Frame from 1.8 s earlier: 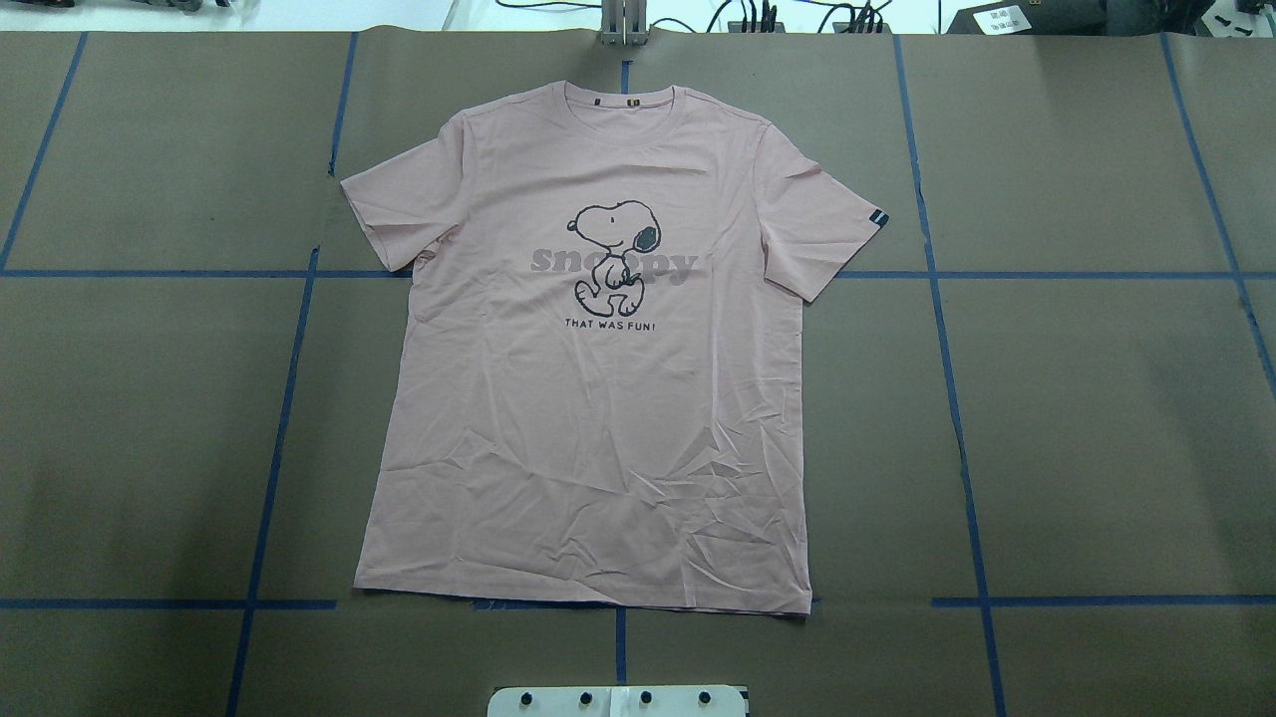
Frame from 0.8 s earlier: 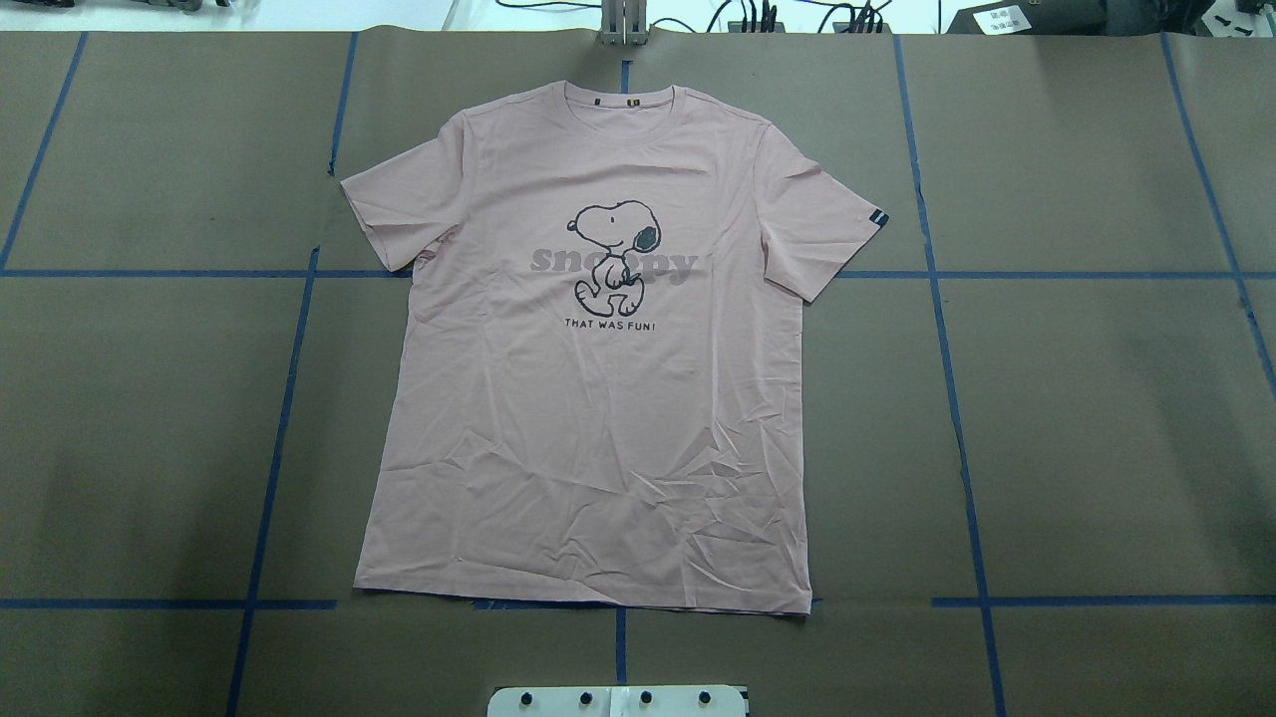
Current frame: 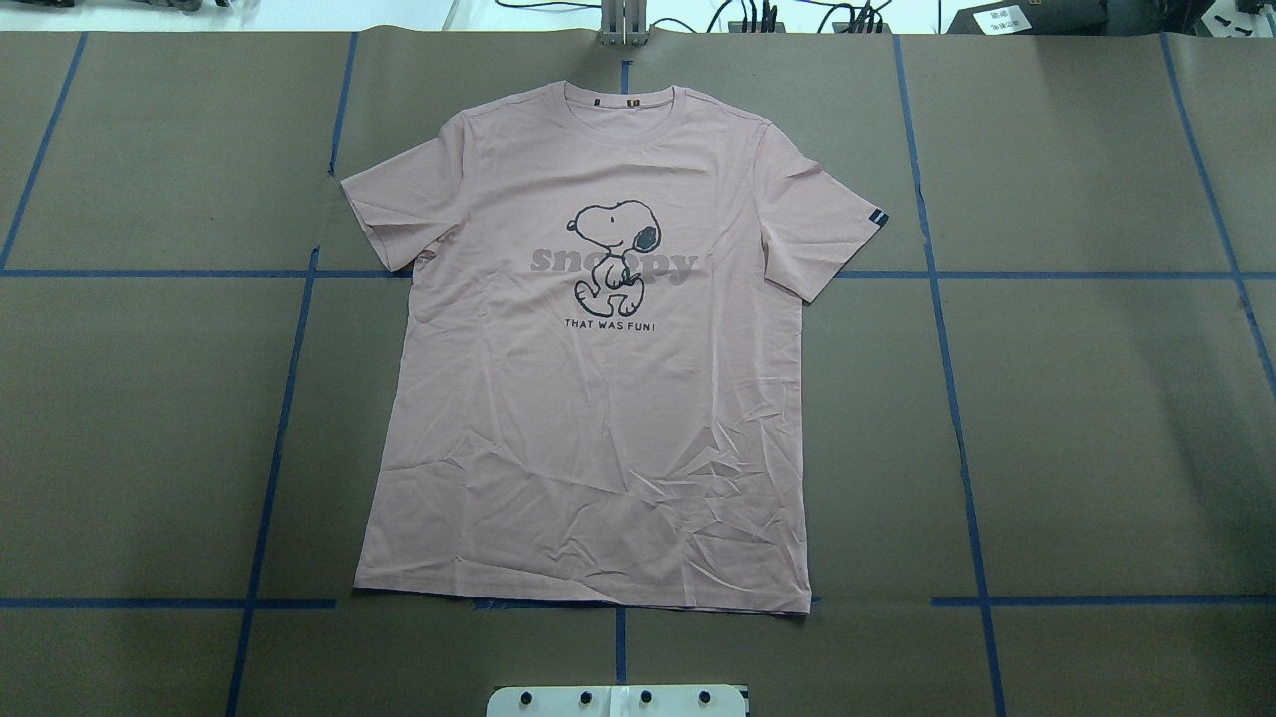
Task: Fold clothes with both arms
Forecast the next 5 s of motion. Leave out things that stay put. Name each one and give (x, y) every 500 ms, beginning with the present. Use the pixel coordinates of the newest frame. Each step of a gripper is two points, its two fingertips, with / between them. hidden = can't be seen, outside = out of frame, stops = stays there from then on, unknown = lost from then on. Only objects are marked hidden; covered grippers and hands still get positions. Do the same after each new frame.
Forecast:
robot's right gripper: outside (1189, 105)/(1257, 102) (972, 119)/(1040, 124) (886, 175)/(942, 177) (864, 201)/(910, 202) (861, 217)/(903, 216) (861, 220)/(900, 219) (853, 214)/(891, 214) (856, 217)/(892, 216) (871, 218)/(875, 218) (839, 194)/(842, 194)

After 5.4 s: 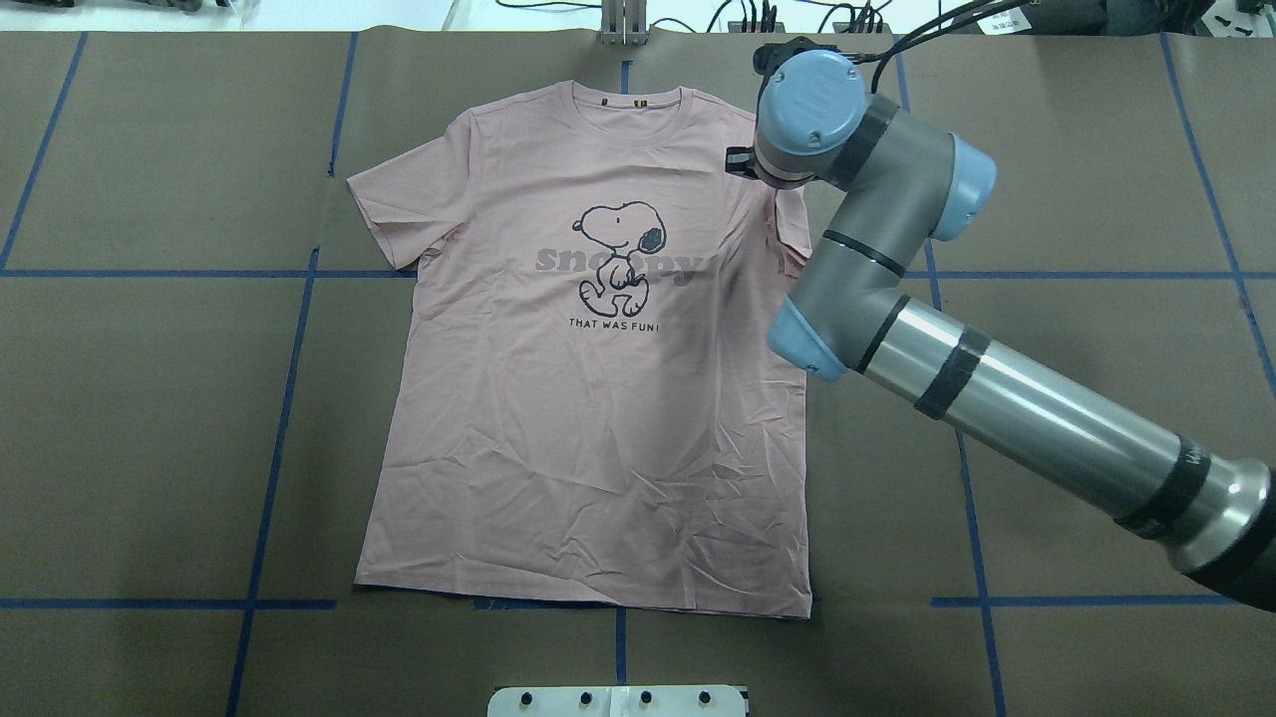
robot's left gripper: outside outside outside (64, 95)/(123, 125) (209, 108)/(263, 122) (305, 143)/(348, 152) (334, 162)/(374, 171) (344, 173)/(374, 180) (362, 182)/(362, 183) (381, 176)/(382, 176) (457, 151)/(457, 151)
robot's right gripper: (772, 177)/(775, 177) (699, 185)/(702, 185) (654, 172)/(708, 173) (759, 117)/(832, 111) (999, 69)/(1067, 55) (1094, 87)/(1158, 70) stops

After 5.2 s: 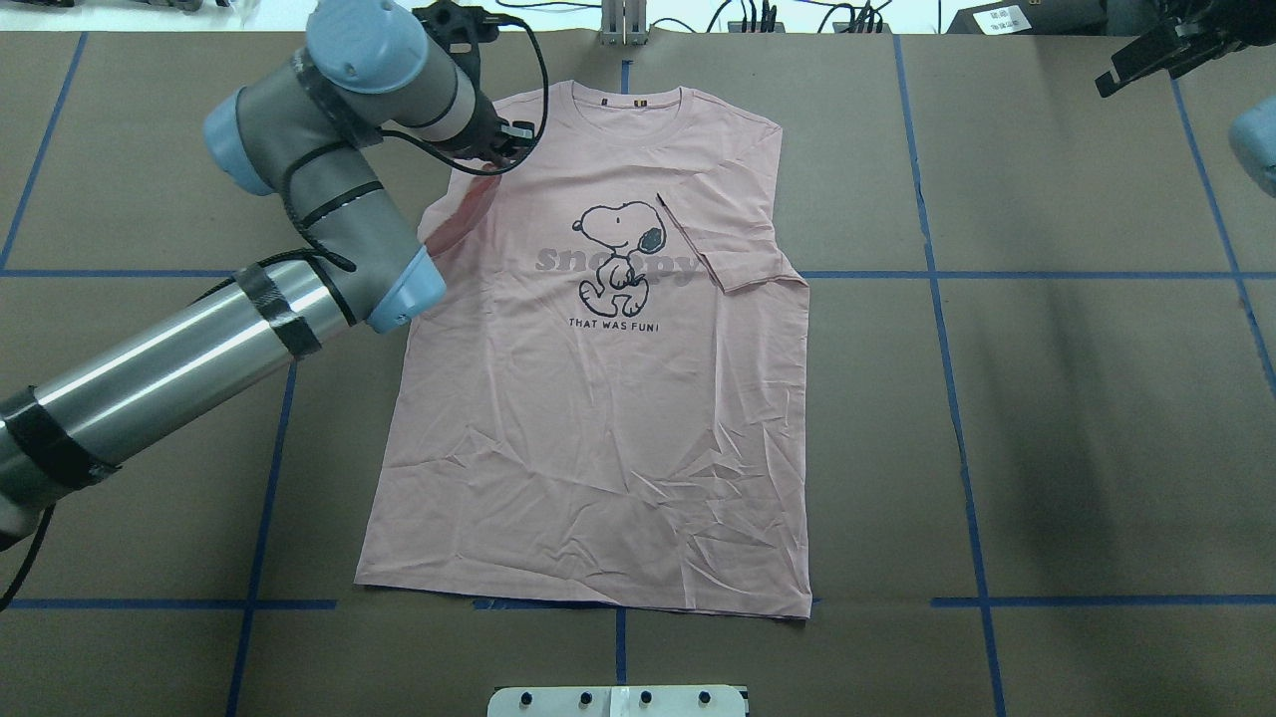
robot's left gripper: (497, 158)/(497, 158) (541, 178)/(555, 178) (490, 188)/(556, 197) (417, 242)/(485, 254) (333, 372)/(401, 385) (337, 486)/(379, 490) (345, 544)/(382, 545) (354, 562)/(381, 563) (356, 573)/(381, 574) (360, 576)/(379, 577) (371, 575)/(372, 575)
robot's right gripper: (1100, 88)/(1165, 70) (1092, 88)/(1157, 70) (980, 165)/(1048, 156) (835, 376)/(914, 383) (775, 549)/(849, 561) (771, 582)/(847, 593) stops

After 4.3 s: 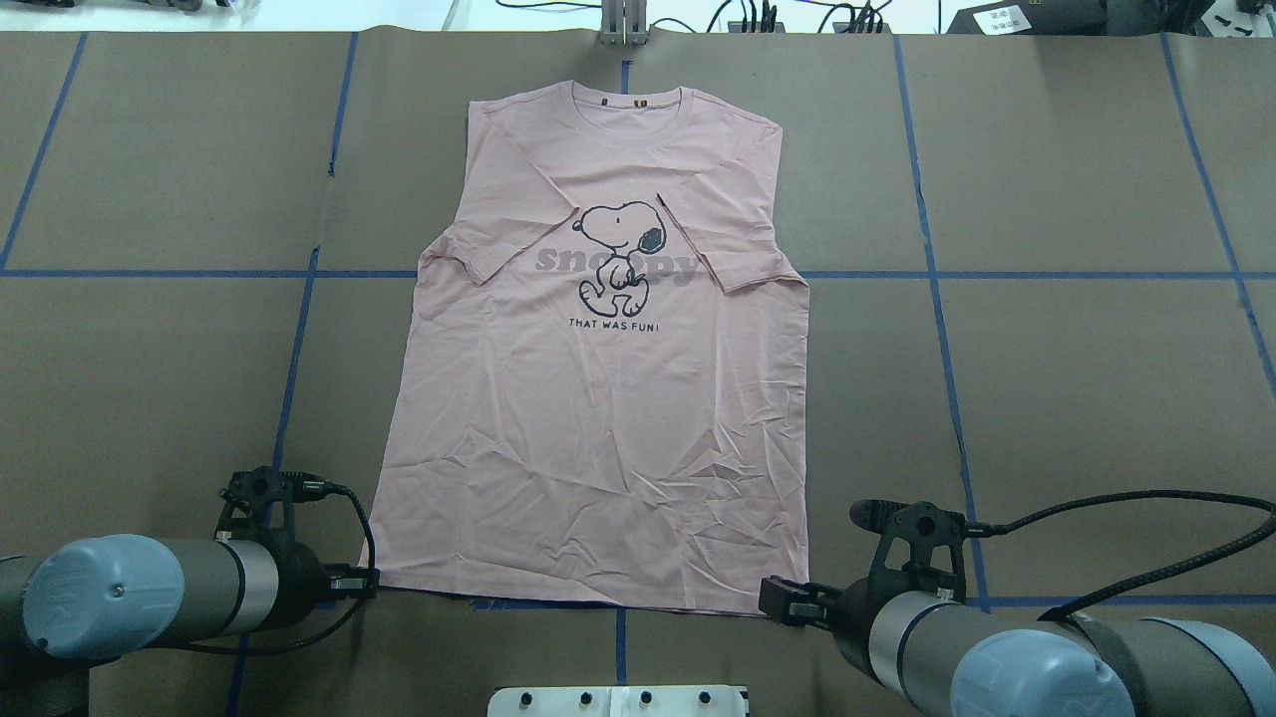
pink Snoopy T-shirt: (604, 363) (604, 363) (604, 363) (604, 363) (604, 363) (604, 363) (604, 363) (602, 382) (600, 401) (601, 427) (607, 436)
robot's left gripper: (358, 575)/(381, 576) (369, 576)/(371, 576) (378, 574)/(380, 574) (383, 574)/(385, 574) (385, 574)/(386, 574) (388, 575)/(389, 575) (388, 575)/(390, 575) (389, 575)/(390, 575) (388, 585)/(390, 585) (334, 625)/(336, 625) (352, 571)/(355, 571)
robot's right gripper: (774, 585)/(851, 596) (773, 586)/(851, 596) (779, 597)/(841, 606) (786, 608)/(833, 615) (783, 609)/(821, 615) (781, 601)/(818, 607) (775, 596)/(808, 601) (791, 596)/(792, 596) (815, 580)/(816, 580) (892, 605)/(893, 605) (870, 558)/(871, 559)

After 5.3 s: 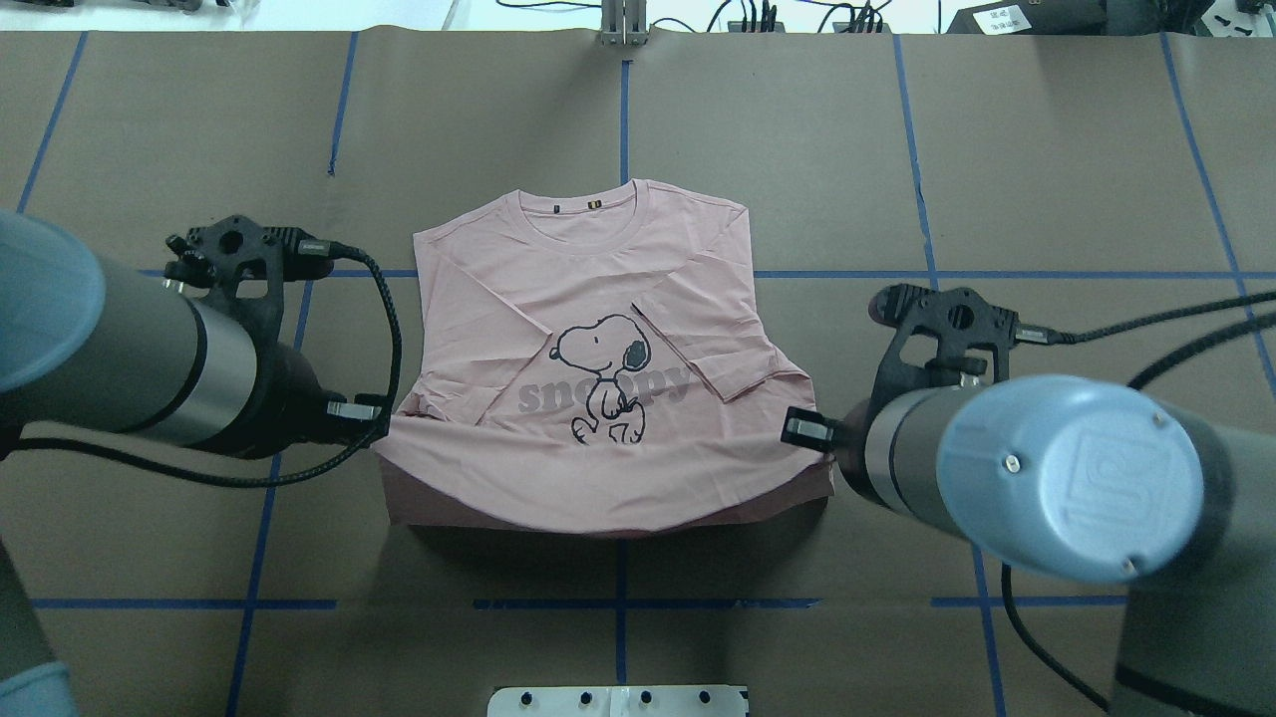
pink Snoopy T-shirt: (602, 370) (595, 348) (592, 340) stops
robot's left gripper: (364, 453)/(366, 453) (355, 333)/(358, 333) (366, 270)/(368, 270) (383, 250)/(385, 250) (386, 260)/(390, 261) (362, 254)/(412, 261) (326, 353)/(400, 357) (359, 430)/(409, 428) (377, 457)/(418, 456) (393, 471)/(424, 471) (413, 473)/(417, 473)
robot's right gripper: (834, 439)/(835, 439) (800, 280)/(801, 280) (774, 217)/(775, 217) (770, 216)/(771, 216) (769, 220)/(774, 221) (766, 202)/(818, 202) (809, 198)/(881, 191) stops

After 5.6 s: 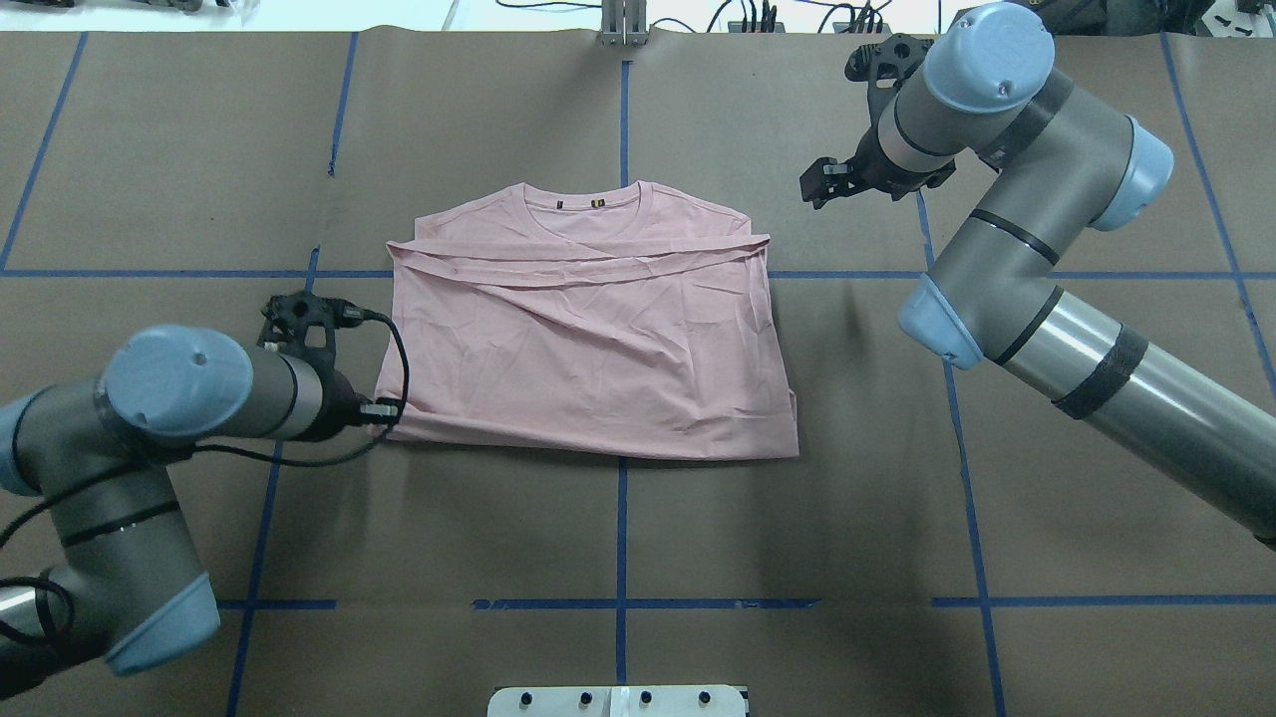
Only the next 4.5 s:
pink Snoopy T-shirt: (588, 327) (527, 285) (472, 247) stops
robot's left gripper: (377, 409)/(378, 409) (315, 243)/(316, 243) (306, 118)/(307, 118) (279, 95)/(318, 110) (257, 92)/(321, 120) stops
robot's right gripper: (816, 202)/(887, 194) (815, 205)/(886, 197) (814, 206)/(884, 198) (772, 201)/(842, 200) (636, 199)/(698, 210) (599, 221)/(647, 230) (607, 243)/(650, 247) (616, 255)/(645, 257) (627, 259)/(636, 260) (635, 257)/(636, 257)

